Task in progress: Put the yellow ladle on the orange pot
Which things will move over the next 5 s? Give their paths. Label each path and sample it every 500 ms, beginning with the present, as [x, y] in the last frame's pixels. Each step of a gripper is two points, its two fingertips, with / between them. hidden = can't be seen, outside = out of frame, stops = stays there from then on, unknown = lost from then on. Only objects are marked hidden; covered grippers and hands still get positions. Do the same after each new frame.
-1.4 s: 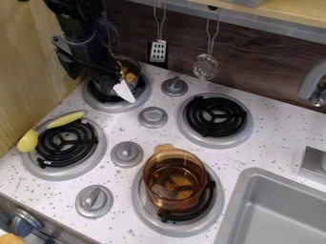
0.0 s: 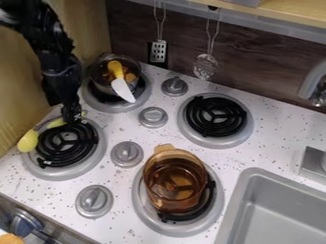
yellow ladle with grey handle: [49, 128] [48, 129] [46, 129] [50, 125] [62, 119] [93, 125] [123, 130] [147, 141] [162, 148] [173, 154] [185, 160]
translucent orange pot: [175, 179] [175, 179] [175, 179] [175, 179] [175, 179] [175, 179] [175, 179] [175, 179] [177, 179] [180, 179] [183, 180]
black robot gripper: [53, 104]/[71, 121] [56, 109]/[70, 121] [59, 113]/[69, 120] [62, 111]/[71, 117] [68, 104]/[79, 110] [89, 106]/[102, 111] [112, 111]/[126, 113] [131, 119]/[146, 120] [142, 122]/[161, 122] [151, 124]/[173, 123] [160, 126]/[186, 124]

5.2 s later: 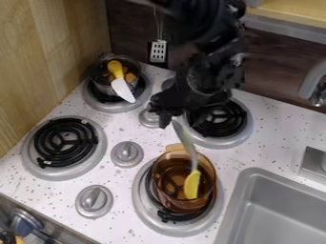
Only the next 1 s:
black robot gripper: [164, 127]/[192, 125] [115, 125]/[155, 127] [72, 118]/[113, 124]

